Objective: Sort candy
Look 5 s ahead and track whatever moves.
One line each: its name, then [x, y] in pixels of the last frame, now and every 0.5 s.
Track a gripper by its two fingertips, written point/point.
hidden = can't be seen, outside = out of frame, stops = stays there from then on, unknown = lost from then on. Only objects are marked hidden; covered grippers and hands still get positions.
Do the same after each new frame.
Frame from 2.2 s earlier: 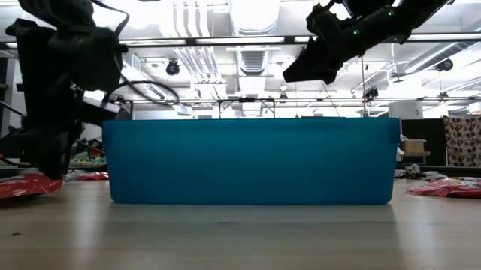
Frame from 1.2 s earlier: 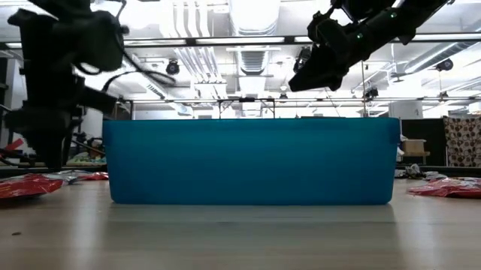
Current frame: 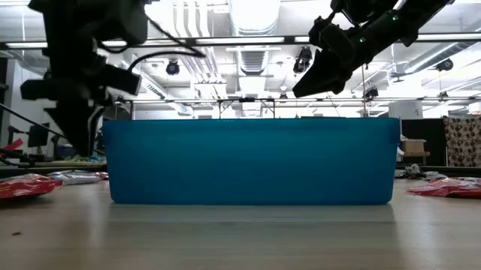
silver and blue candy packet: [74, 177] [76, 177] [79, 174] [81, 171] [112, 134] [177, 68] [215, 48] [224, 53] [238, 78] [259, 117] hidden
robot's left gripper: [88, 153]/[85, 155] [84, 158]/[86, 160] [74, 180]/[79, 186] [84, 179]/[85, 180] [103, 151]/[103, 151] [188, 46]/[188, 46] [222, 50]/[222, 50] [228, 47]/[228, 47] [223, 61]/[223, 57] [187, 83]/[185, 80] [170, 92]/[169, 90]
robot's right gripper: [295, 91]/[296, 94] [299, 98]/[300, 101] [299, 98]/[300, 102] [297, 95]/[299, 99] [296, 92]/[297, 96] [268, 41]/[266, 47] [231, 25]/[230, 37] [225, 28]/[222, 40] [226, 58]/[226, 59] [257, 120]/[258, 121] [294, 118]/[292, 122]

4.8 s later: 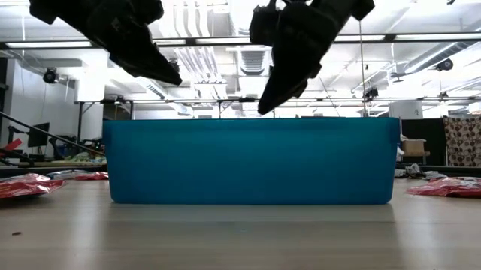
robot's left gripper: [179, 81]/[177, 79] [160, 105]/[159, 103] [166, 101]/[166, 101] [160, 100]/[161, 101] [149, 103]/[150, 105] [150, 102]/[152, 103] [152, 100]/[154, 101] [152, 100]/[154, 101] [155, 97]/[158, 98] [155, 95]/[159, 96] [163, 103]/[171, 103]
robot's right gripper: [266, 109]/[265, 113] [308, 101]/[307, 104] [316, 81]/[317, 81] [352, 120]/[352, 120] [378, 143]/[380, 143] [369, 169]/[377, 167] [373, 174]/[373, 174] [343, 122]/[344, 122] [260, 92]/[260, 93] [236, 113]/[240, 116] [239, 104]/[245, 110]

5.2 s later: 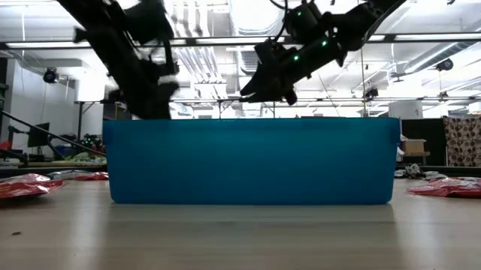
silver and blue candy packet: hidden hidden hidden hidden hidden [210, 59] [217, 65] [223, 71] [239, 79] [269, 89] [298, 99]
robot's left gripper: [160, 128]/[170, 129] [144, 163]/[152, 167] [141, 175]/[147, 179] [146, 159]/[147, 159] [180, 93]/[180, 93] [208, 62]/[208, 62] [220, 79]/[220, 79] [222, 76]/[222, 75] [213, 82]/[217, 79] [183, 91]/[186, 89] [164, 97]/[167, 95]
robot's right gripper: [244, 93]/[250, 99] [246, 92]/[252, 99] [245, 92]/[251, 98] [243, 72]/[248, 80] [234, 42]/[236, 51] [222, 49]/[228, 57] [222, 58]/[229, 65] [225, 66]/[225, 67] [234, 58]/[235, 58] [287, 85]/[286, 87] [295, 95]/[292, 103]

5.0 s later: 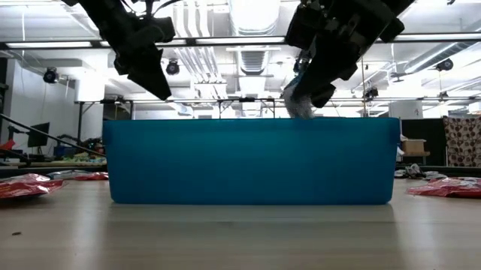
small red candy packet: [93, 176] [93, 176] [93, 176] [91, 176] [86, 176] [88, 176] [98, 173] [112, 165] hidden hidden hidden
robot's left gripper: [164, 97]/[167, 95] [156, 108]/[160, 108] [117, 147]/[125, 154] [104, 164]/[110, 174] [95, 171]/[100, 181] [100, 178]/[101, 179] [110, 167]/[110, 167] [141, 131]/[141, 131] [150, 106]/[150, 106] [147, 120]/[147, 120] [156, 142]/[156, 142]
robot's right gripper: [295, 95]/[292, 103] [308, 96]/[302, 108] [305, 72]/[298, 84] [302, 72]/[295, 83] [298, 72]/[292, 83] [297, 71]/[291, 82] [296, 70]/[290, 81] [294, 69]/[287, 80] [288, 68]/[283, 79] stops

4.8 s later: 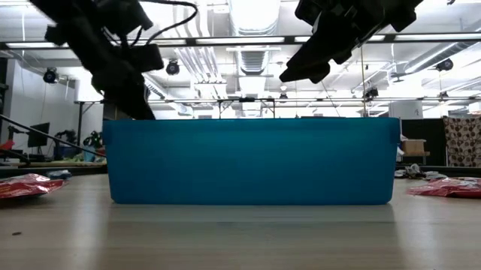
small red candy packet: hidden hidden hidden hidden hidden hidden hidden [187, 43] [199, 23] [221, 26] [234, 30]
robot's left gripper: [157, 129]/[157, 129] [161, 146]/[161, 146] [158, 159]/[160, 162] [158, 172]/[160, 180] [159, 180]/[161, 185] [158, 180]/[158, 181] [163, 145]/[164, 146] [179, 79]/[180, 78] [198, 26]/[198, 25] [222, 29]/[222, 27] [236, 27]/[237, 26]
robot's right gripper: [288, 69]/[282, 79] [285, 66]/[280, 76] [284, 65]/[279, 75] [282, 62]/[277, 73] [270, 60]/[270, 67] [263, 49]/[264, 57] [251, 3]/[255, 9] outside/[252, 3] outside outside/[234, 7] [230, 17]/[233, 22]

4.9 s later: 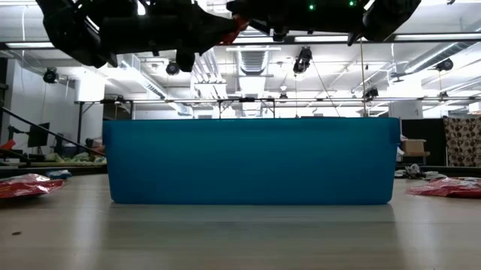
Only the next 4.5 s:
small red candy packet: [234, 29] [236, 32] [242, 48] hidden hidden hidden hidden hidden hidden hidden
robot's left gripper: [235, 27]/[236, 26] [236, 26]/[236, 24] [235, 36]/[237, 28] [209, 80]/[216, 74] [166, 103]/[175, 100] [110, 126]/[124, 129] [61, 155]/[74, 165] [53, 169]/[66, 179] [64, 175]/[65, 176] [101, 150]/[102, 151]
robot's right gripper: [229, 12]/[234, 18] [231, 23]/[232, 24] [234, 34]/[235, 35] [284, 117]/[286, 117] [295, 135]/[303, 135] [285, 118]/[294, 120] [283, 118]/[292, 120] [282, 118]/[292, 120] stops

